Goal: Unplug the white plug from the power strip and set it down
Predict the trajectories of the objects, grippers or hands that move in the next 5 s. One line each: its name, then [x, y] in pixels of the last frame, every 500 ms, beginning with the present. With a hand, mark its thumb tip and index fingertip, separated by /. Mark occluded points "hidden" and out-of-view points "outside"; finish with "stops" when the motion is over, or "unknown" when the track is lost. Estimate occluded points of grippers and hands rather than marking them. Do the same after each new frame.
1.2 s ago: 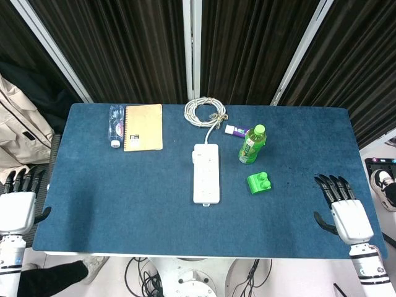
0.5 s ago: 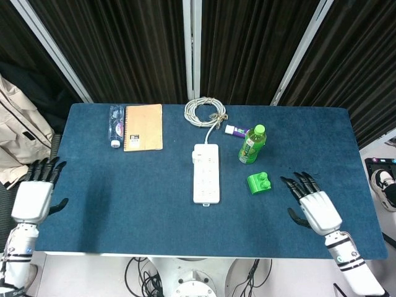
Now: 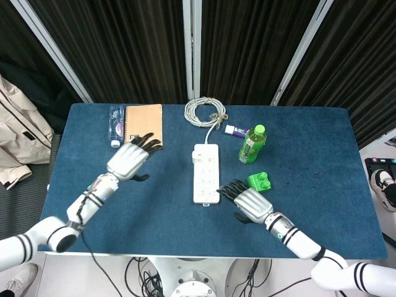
white plug: [198, 157] [198, 157] [198, 157] [198, 157] [198, 157] [197, 157] [196, 156] [195, 155] [195, 153] [185, 152] [160, 161]
left robot hand: [149, 176]/[163, 147] [184, 172]/[200, 148] [196, 169]/[209, 153] [199, 166]/[208, 156] [201, 163]/[208, 157] [200, 163]/[206, 157] [200, 162]/[205, 157] [199, 161]/[204, 156] [199, 158]/[203, 153] [189, 156]/[194, 150] [161, 168]/[173, 149]
right robot hand: [235, 213]/[217, 191] [224, 211]/[206, 189] [222, 211]/[204, 189] [222, 211]/[204, 189] [222, 211]/[204, 189] [221, 210]/[204, 189] [221, 210]/[204, 189] [221, 210]/[204, 189] [221, 210]/[204, 188] [221, 209]/[204, 187] [227, 207]/[209, 182]

